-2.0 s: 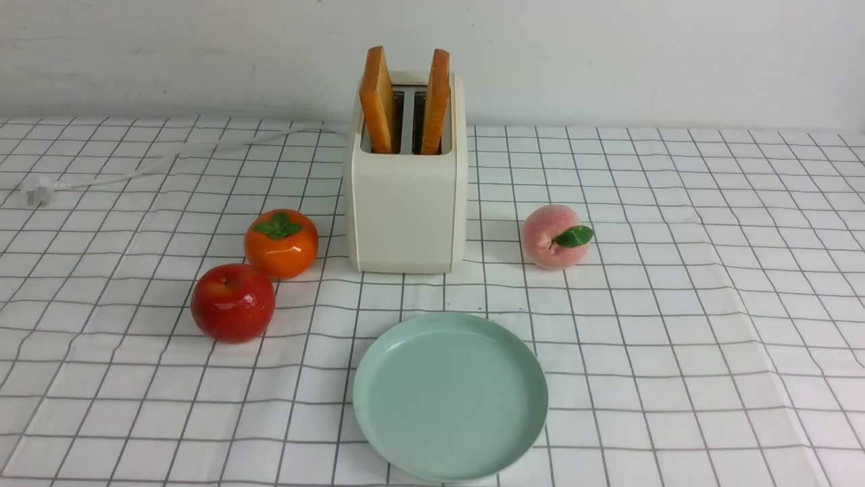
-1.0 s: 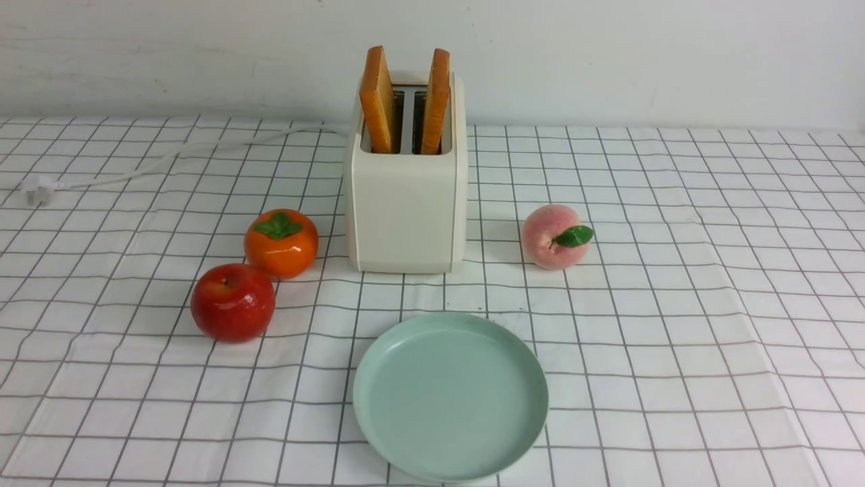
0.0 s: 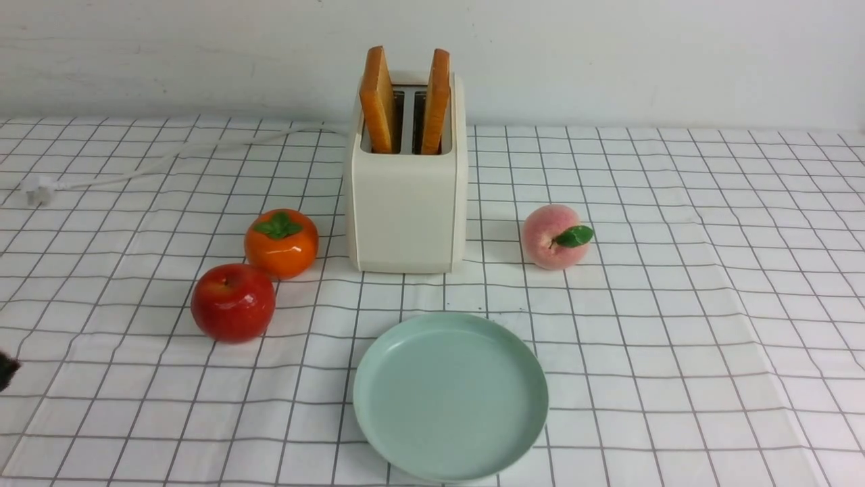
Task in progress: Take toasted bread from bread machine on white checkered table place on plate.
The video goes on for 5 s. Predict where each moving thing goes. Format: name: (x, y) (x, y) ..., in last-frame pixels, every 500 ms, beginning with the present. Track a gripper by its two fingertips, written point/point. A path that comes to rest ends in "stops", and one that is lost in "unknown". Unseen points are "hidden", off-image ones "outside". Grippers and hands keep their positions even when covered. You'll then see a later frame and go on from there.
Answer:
slice of toasted bread: (378, 107) (378, 107) (378, 107) (378, 107) (377, 82) (361, 85) (459, 296) (476, 363) (467, 375) (443, 394) (443, 394)
robot's left gripper: outside (222, 249)/(222, 249) (338, 64)/(355, 63) (349, 82)/(388, 80) (369, 36)/(379, 36) outside (438, 297)/(447, 296) (447, 324)/(456, 324) (433, 343)/(451, 343) (405, 276)/(459, 291) (359, 108)/(359, 108)

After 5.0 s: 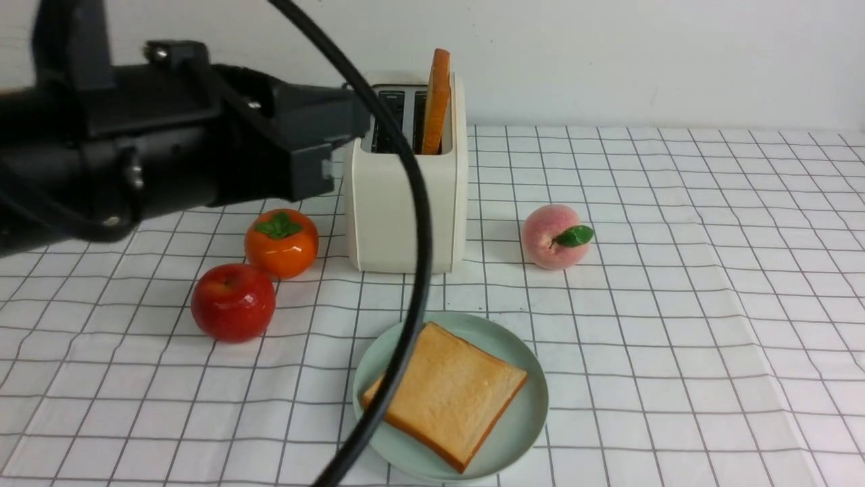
slice of toasted bread: (435, 108) (435, 108) (435, 108) (435, 108) (435, 108) (435, 108) (435, 106) (434, 96) (434, 85) (584, 66) (635, 262)
robot's left gripper: (359, 108)/(359, 108) (193, 221)/(193, 221) (162, 268)/(162, 268) (160, 272)/(160, 272) (162, 274)/(162, 274) (184, 294)/(184, 294) stops
robot's right gripper: outside outside outside (851, 467)/(857, 469) (693, 272)/(696, 273) (477, 95)/(503, 93) (421, 86)/(468, 83) (425, 95)/(454, 94) (436, 49)/(448, 50) outside (626, 259)/(640, 256)

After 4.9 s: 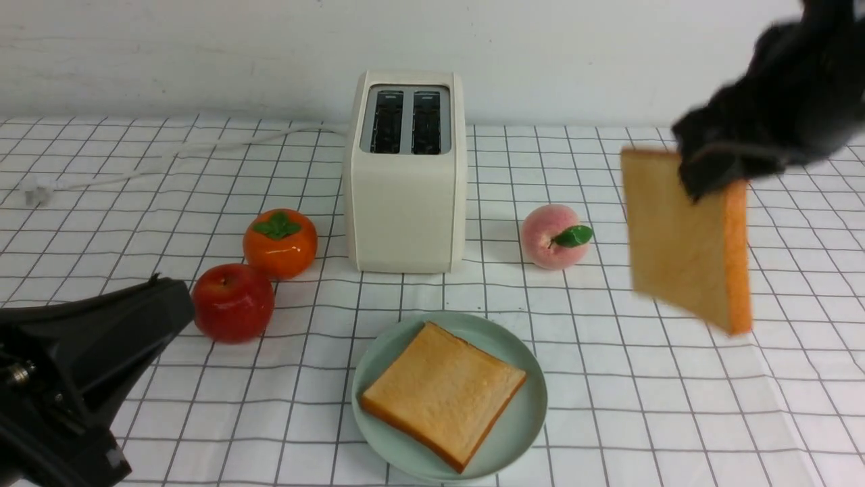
slice of toasted bread: (687, 239) (431, 350) (418, 361) (432, 377) (445, 392) stops
robot's left gripper: (184, 295)/(188, 296) (184, 295)/(188, 296) (184, 295)/(188, 296) (184, 295)/(188, 296) (184, 295)/(184, 295) (78, 379)/(78, 379) outside outside outside outside outside
robot's right gripper: (679, 168)/(695, 164) (455, 308)/(463, 307) (445, 323)/(453, 324) (466, 357)/(493, 348) (632, 310)/(651, 307) outside outside outside outside stops

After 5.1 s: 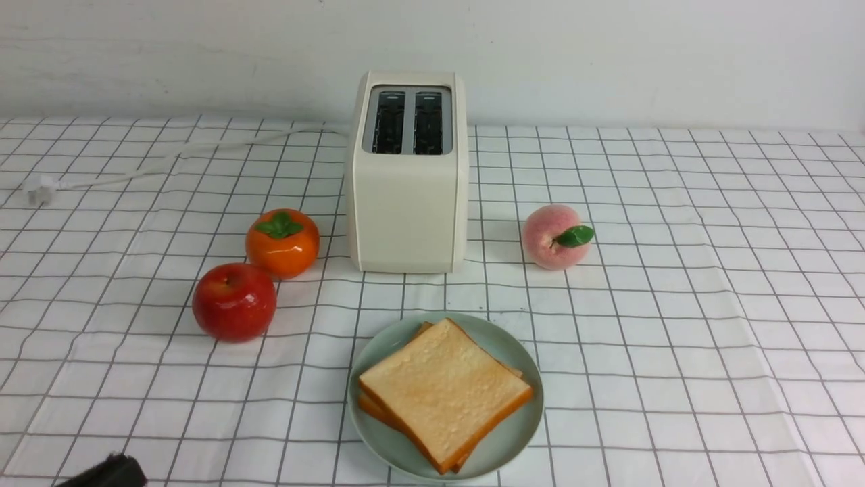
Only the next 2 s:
robot's left gripper: (141, 478)/(142, 479) outside outside stops

